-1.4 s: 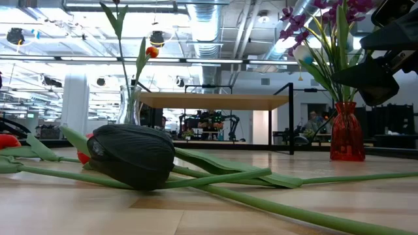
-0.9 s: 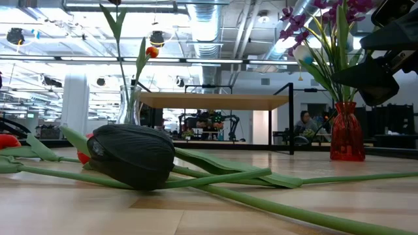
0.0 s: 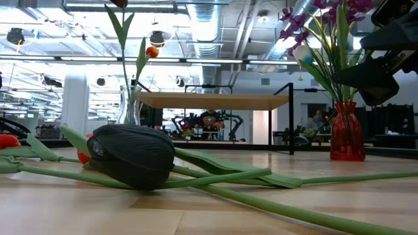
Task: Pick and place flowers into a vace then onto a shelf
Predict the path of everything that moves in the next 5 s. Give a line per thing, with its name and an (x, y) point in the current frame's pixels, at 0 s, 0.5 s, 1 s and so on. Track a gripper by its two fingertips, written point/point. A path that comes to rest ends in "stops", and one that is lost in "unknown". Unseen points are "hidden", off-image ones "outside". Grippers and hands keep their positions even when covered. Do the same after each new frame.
dark red tulip: (123, 55) (129, 62) (134, 69) (137, 74) (130, 79) (127, 84) stops
robot's left gripper: (128, 0)/(118, 7) (128, 0)/(120, 6) outside/(121, 6) outside/(120, 4) (120, 1)/outside (81, 25)/(50, 7) (38, 108)/(7, 105) (25, 138)/outside (7, 161)/outside (5, 150)/outside (2, 132)/(2, 132)

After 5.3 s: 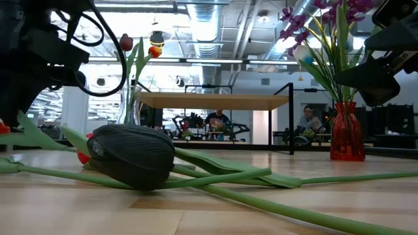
orange tulip: (73, 148) (74, 118) (78, 87) (95, 62) (113, 37) (127, 14) (122, 11) (122, 17) (124, 27) (135, 43) (127, 40)
robot's left gripper: (8, 126)/(8, 126) (10, 122)/(10, 122) (55, 59)/(55, 59) (91, 19)/(91, 19) (113, 0)/(113, 0) outside outside outside (122, 3)/(122, 3) (131, 7)/(131, 7) (124, 4)/(124, 4)
robot's right gripper: (363, 47)/(334, 79) (363, 47)/(334, 79) (363, 51)/(335, 82) (363, 52)/(335, 82) (363, 52)/(335, 82) (363, 52)/(335, 82) (363, 52)/(335, 82) (363, 52)/(335, 82) (363, 53)/(335, 82) (364, 57)/(335, 85) (364, 57)/(336, 86)

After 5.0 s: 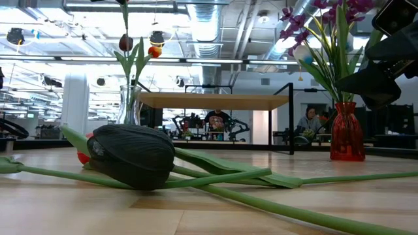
orange tulip: (127, 40) (129, 47) (130, 51) (129, 51) (130, 53) (132, 57) (129, 59) (127, 77) (127, 82) stops
robot's left gripper: (124, 4)/(124, 4) (123, 9)/(123, 9) (124, 10)/(124, 10) (124, 9)/(124, 9) (124, 14)/(124, 14) (125, 20)/(125, 20) (122, 27)/(122, 27) (120, 28)/(116, 28) (115, 24)/(105, 15) (103, 64)/(80, 55) (132, 87)/(108, 84)

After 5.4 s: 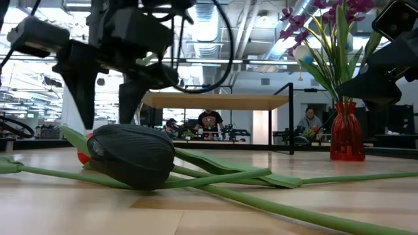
bright red tulip: (229, 168) (227, 168) (225, 168) (225, 161) (202, 104) (169, 32) (153, 0) hidden hidden hidden hidden
black tulip: (212, 184) (212, 184) (212, 184) (215, 175) (277, 163) (336, 155) hidden hidden hidden hidden hidden
curved green flower stem: (127, 183) (127, 183) (127, 183) (127, 174) (129, 180) (131, 193) stops
robot's left gripper: (121, 131)/(89, 130) (118, 139)/(82, 136) (97, 164)/(56, 158) (83, 153)/(72, 151) (97, 76)/(96, 76) (127, 21)/(127, 21) outside outside outside outside outside
robot's right gripper: (365, 64)/(336, 91) (373, 62)/(341, 89) (373, 66)/(342, 93) (372, 66)/(342, 93) (372, 66)/(342, 93) (372, 66)/(342, 94) (370, 67)/(341, 94) (354, 70)/(331, 96) (351, 68)/(330, 94) (325, 73)/(315, 96) (315, 77)/(309, 98)

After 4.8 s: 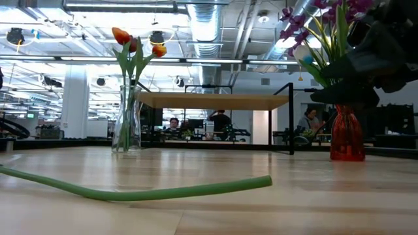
bright red tulip: hidden hidden hidden (134, 13) (133, 18) (131, 26) (132, 32) (132, 38) (133, 40) (129, 45) (130, 51)
robot's left gripper: outside outside outside outside outside outside (124, 1)/(123, 1) outside outside outside (125, 5)/(125, 5)
robot's right gripper: (318, 76)/(311, 97) (308, 81)/(304, 100) (301, 83)/(300, 101) (303, 83)/(301, 101) (303, 83)/(301, 100) (303, 84)/(300, 100) (303, 84)/(300, 100) (303, 84)/(300, 100) (304, 84)/(301, 100) (304, 86)/(301, 101) (305, 88)/(302, 103)

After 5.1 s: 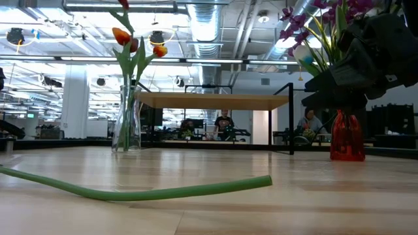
bright red tulip: (130, 52) (132, 58) (133, 63) (134, 69) (132, 78) stops
robot's left gripper: (126, 8)/(126, 8) (132, 14)/(130, 14) (139, 14)/(134, 17) (143, 13)/(130, 18) (141, 6)/(129, 13) outside (96, 4)/outside (65, 84)/(39, 77) (55, 139)/(30, 134) (38, 130)/(3, 119) (45, 128)/(14, 117)

